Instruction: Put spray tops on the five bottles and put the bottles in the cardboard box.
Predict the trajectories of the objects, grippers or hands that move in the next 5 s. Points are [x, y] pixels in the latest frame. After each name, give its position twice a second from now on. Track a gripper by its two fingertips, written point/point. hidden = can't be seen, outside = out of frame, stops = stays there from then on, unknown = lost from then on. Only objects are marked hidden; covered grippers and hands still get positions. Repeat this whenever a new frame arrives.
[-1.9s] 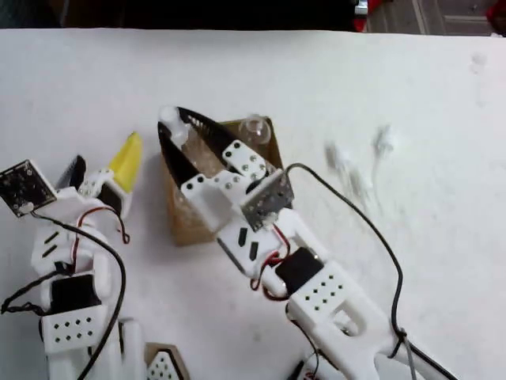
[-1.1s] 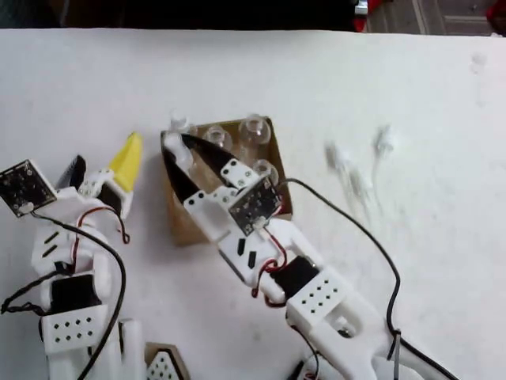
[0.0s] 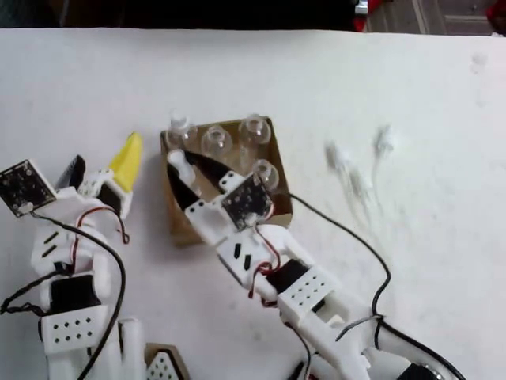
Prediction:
white spray top: [183, 169] [188, 180] stops
right gripper: [168, 164]/[185, 151] [175, 173]/[190, 162] [175, 173]/[190, 162] [175, 172]/[193, 157] [174, 171]/[195, 155] [171, 172]/[187, 161] [171, 173]/[185, 162] [170, 173]/[185, 162] [170, 181]/[187, 167] [180, 182]/[201, 163] [237, 146]/[262, 133]

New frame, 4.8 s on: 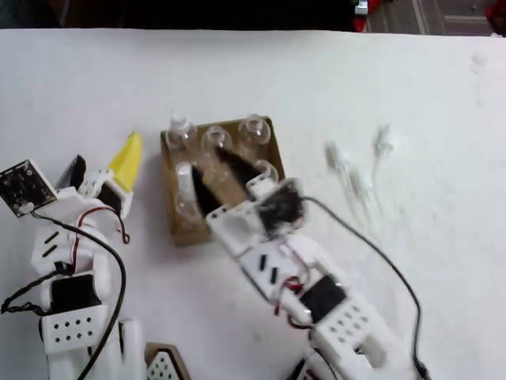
white spray top: [341, 163] hidden [341, 163] [341, 163] hidden hidden hidden [338, 19] [312, 90] [247, 143] [214, 174]
left gripper: [80, 155]/[136, 132] [80, 155]/[136, 132] [80, 155]/[136, 132] [80, 155]/[136, 132] [80, 156]/[137, 133] [81, 156]/[137, 134] [86, 155]/[143, 134] [92, 151]/[156, 135] [98, 176]/[182, 190] [130, 190]/[211, 231] [149, 185]/[219, 232]
right gripper: [194, 165]/[216, 147] [302, 116]/[331, 111] [347, 117]/[376, 117] [340, 142]/[366, 141] [329, 155]/[354, 151] [327, 157]/[346, 153] [351, 93]/[369, 93] [323, 2]/[349, 0] [298, 69]/[327, 67] [229, 130]/[258, 120] [196, 170]/[224, 153]

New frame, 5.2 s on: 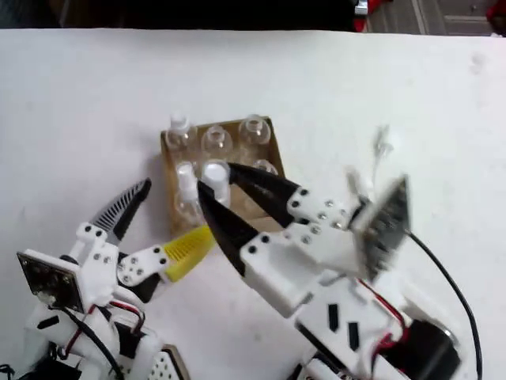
white spray top: [217, 184] [230, 139] [226, 81] [223, 72] [219, 80] [215, 99] [220, 118] [217, 124] stops
left gripper: [149, 179]/[217, 224] [145, 181]/[223, 215] [88, 188]/[164, 183] [67, 188]/[136, 166] [65, 185]/[130, 160] stops
right gripper: [199, 181]/[229, 164] [213, 133]/[244, 120] [211, 70]/[238, 62] [208, 60]/[232, 54] [204, 69]/[227, 63] [203, 91]/[222, 85] [208, 111]/[226, 105] [204, 117]/[223, 110] [204, 120]/[223, 114] stops

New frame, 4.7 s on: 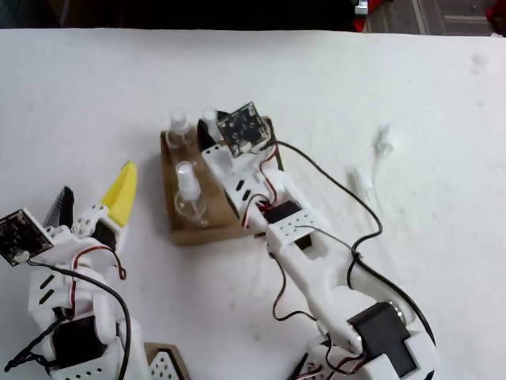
white spray top: [385, 145] [385, 145] [385, 145] [385, 145] [385, 145] [385, 145] hidden hidden hidden hidden [379, 28]
left gripper: [66, 186]/[131, 161] [66, 186]/[131, 161] [66, 186]/[131, 161] [66, 186]/[131, 161] [67, 186]/[131, 161] [67, 184]/[131, 159] [67, 184]/[131, 159] [67, 184]/[131, 159] [67, 184]/[131, 159] [67, 184]/[131, 159] [81, 180]/[149, 163]
right gripper: [200, 120]/[218, 111] [203, 124]/[223, 114] [205, 129]/[227, 118] [223, 123]/[248, 112] [288, 96]/[318, 91] [407, 107]/[435, 113] [389, 127]/[416, 132] [378, 139]/[402, 145] [376, 140]/[393, 144] [383, 75]/[402, 78] [365, 19]/[393, 19]

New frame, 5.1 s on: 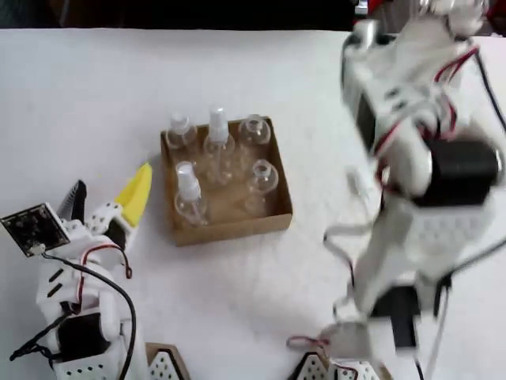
white spray top: [366, 44] [337, 120] [314, 133] [264, 143] [201, 183] [212, 188] [247, 143] [264, 108] [268, 95] [269, 102] [268, 91]
left gripper: [81, 180]/[149, 163] [81, 186]/[149, 168] [99, 187]/[179, 188] [157, 202]/[232, 245] [176, 196]/[236, 249] [159, 190]/[226, 230] [149, 191]/[224, 228] [94, 213]/[178, 259] [48, 235]/[130, 297] [57, 236]/[122, 313] [61, 221]/[125, 275]
right gripper: [350, 37]/[379, 35] [322, 106]/[349, 97] [302, 120]/[325, 111] [250, 134]/[271, 124] [189, 179]/[207, 163] [201, 189]/[223, 173] [239, 139]/[263, 130] [259, 103]/[283, 96] [265, 89]/[288, 82] [268, 93]/[290, 88] [267, 83]/[289, 78]

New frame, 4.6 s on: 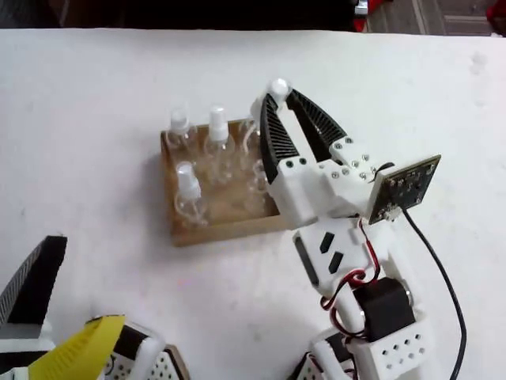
white spray top: [269, 103] [268, 88] [268, 73] [267, 59] [263, 57] [262, 76] [264, 93] [265, 106] [265, 113] stops
left gripper: [58, 237]/[120, 317] [62, 217]/[127, 264] [66, 198]/[133, 212] [70, 179]/[140, 160] [46, 176]/[51, 174] [49, 173]/[55, 171] [49, 173]/[55, 171] [57, 169]/[62, 168] stops
right gripper: [268, 94]/[291, 89] [266, 80]/[289, 75] [264, 65]/[286, 61] [263, 51]/[284, 47] [255, 51]/[275, 47] [253, 66]/[270, 63] [255, 82]/[271, 78] [256, 96]/[271, 92] [256, 104]/[271, 100] [255, 107]/[270, 102] [257, 109]/[276, 104]

